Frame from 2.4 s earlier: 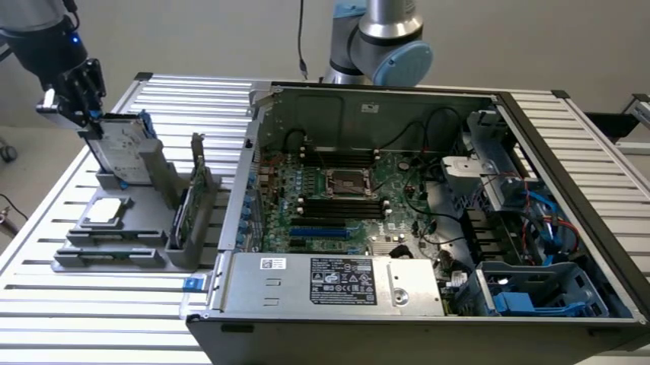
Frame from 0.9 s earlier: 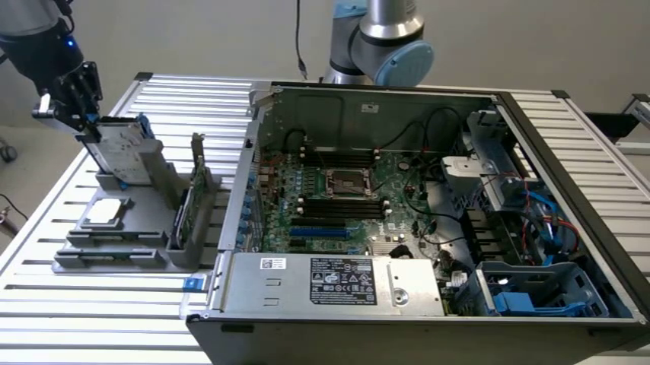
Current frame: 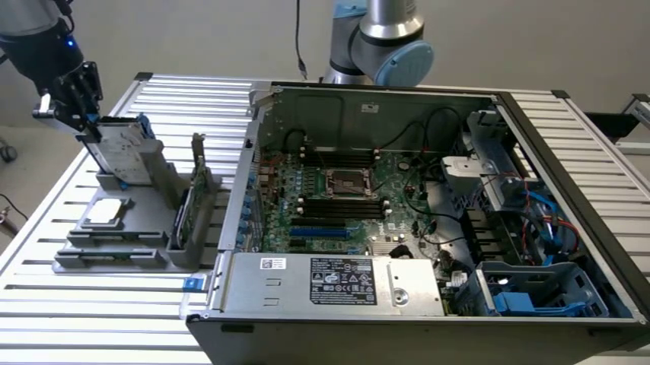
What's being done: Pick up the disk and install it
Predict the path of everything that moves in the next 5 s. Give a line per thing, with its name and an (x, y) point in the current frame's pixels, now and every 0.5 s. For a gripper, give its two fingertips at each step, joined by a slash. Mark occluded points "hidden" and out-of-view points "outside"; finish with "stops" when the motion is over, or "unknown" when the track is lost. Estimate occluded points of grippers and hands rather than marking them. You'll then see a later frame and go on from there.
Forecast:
hard drive in blue caddy: (128, 154) (128, 154) (128, 153) (127, 151) (124, 144) (121, 138) (117, 127) (112, 114) (110, 100) (114, 86) (125, 75)
gripper: (99, 131)/(94, 140) (99, 131)/(94, 140) (99, 131)/(93, 140) (98, 128)/(92, 138) (95, 123)/(89, 132) (89, 112)/(83, 122) (83, 100)/(77, 109) (78, 86)/(71, 96) (78, 72)/(71, 82) (83, 58)/(76, 67) (93, 42)/(86, 51)

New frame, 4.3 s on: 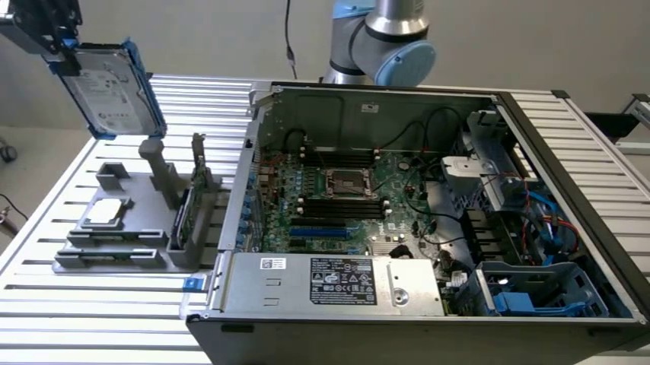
hard drive in blue caddy: (110, 91) (120, 79) (131, 67) (142, 55) (155, 49) (171, 46) (187, 46) (203, 48) (219, 50) (236, 53) (252, 57)
gripper: (80, 64)/(73, 73) (89, 49)/(82, 58) (99, 33)/(92, 42) (111, 20)/(105, 29) (126, 12)/(120, 21) (141, 10)/(135, 18) (158, 10)/(153, 19) (176, 13)/(172, 22) (193, 17)/(190, 27) (211, 21)/(208, 31) (227, 25)/(225, 35)

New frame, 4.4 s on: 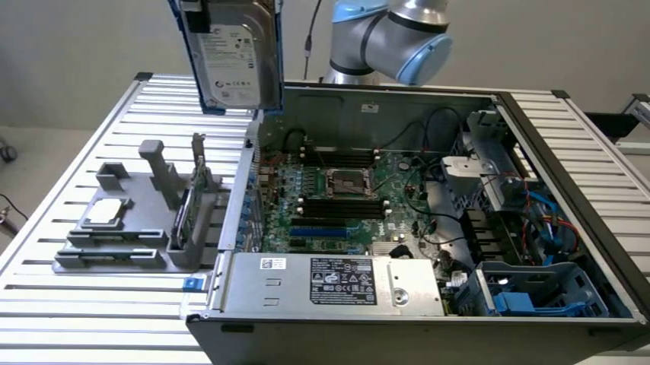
hard drive in blue caddy: (233, 52) (249, 57) (265, 61) (282, 66) (298, 71) (315, 77) (333, 82) (350, 88) (368, 94) (387, 101) (407, 108)
gripper: (208, 21)/(205, 30) (224, 25)/(222, 34) (240, 29)/(238, 39) (256, 33)/(255, 43) (272, 38)/(272, 49) (288, 43)/(288, 54) (305, 48)/(306, 60) (322, 54)/(324, 66) (340, 60)/(342, 72) (358, 65)/(362, 78) (377, 72)/(382, 85)

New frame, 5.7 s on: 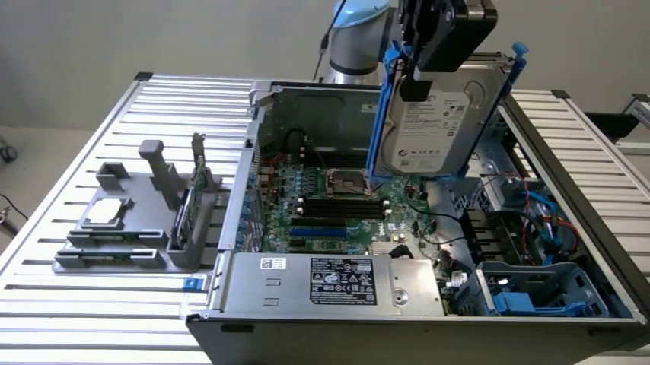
hard drive in blue caddy: (439, 119) (456, 128) (473, 137) (491, 146) (508, 155) (518, 166) (528, 178) (540, 190) (553, 205) (562, 211) (570, 214)
gripper: (407, 81)/(412, 95) (427, 88)/(434, 103) (447, 95)/(455, 111) (466, 104)/(476, 121) (481, 114)/(492, 132) (491, 124)/(503, 144) (501, 136)/(514, 156) (511, 148)/(526, 171) (528, 163)/(544, 187) (557, 173)/(576, 199) (588, 175)/(608, 201)

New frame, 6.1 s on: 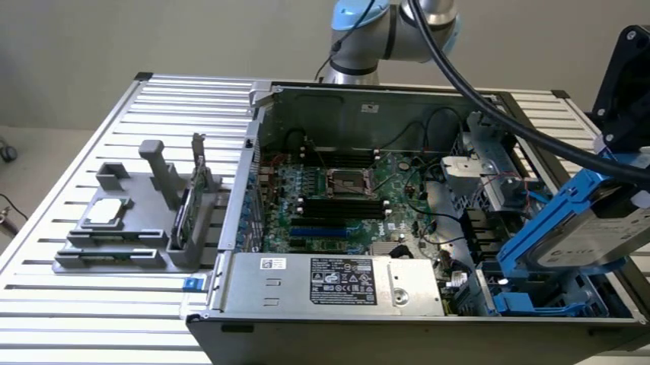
hard drive in blue caddy: (587, 222) (583, 223) (579, 223) (578, 223) (578, 223) (578, 223) (577, 224) (576, 225) stops
gripper: (597, 180)/(616, 206) (592, 182)/(610, 208) (588, 184)/(605, 209) (586, 184)/(602, 209) (586, 184)/(602, 209) (586, 184)/(602, 209) (586, 184)/(602, 209) (583, 184)/(599, 209) stops

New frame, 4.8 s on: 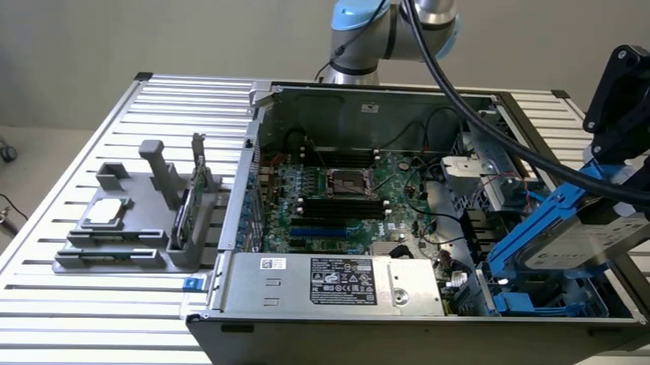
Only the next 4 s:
hard drive in blue caddy: (574, 228) (573, 229) (572, 230) (571, 232) (570, 233) (569, 234) (568, 236) stops
gripper: (584, 189)/(600, 213) (583, 190)/(599, 214) (583, 190)/(599, 215) (583, 192)/(599, 217) (583, 194)/(599, 219) (582, 197)/(598, 223) stops

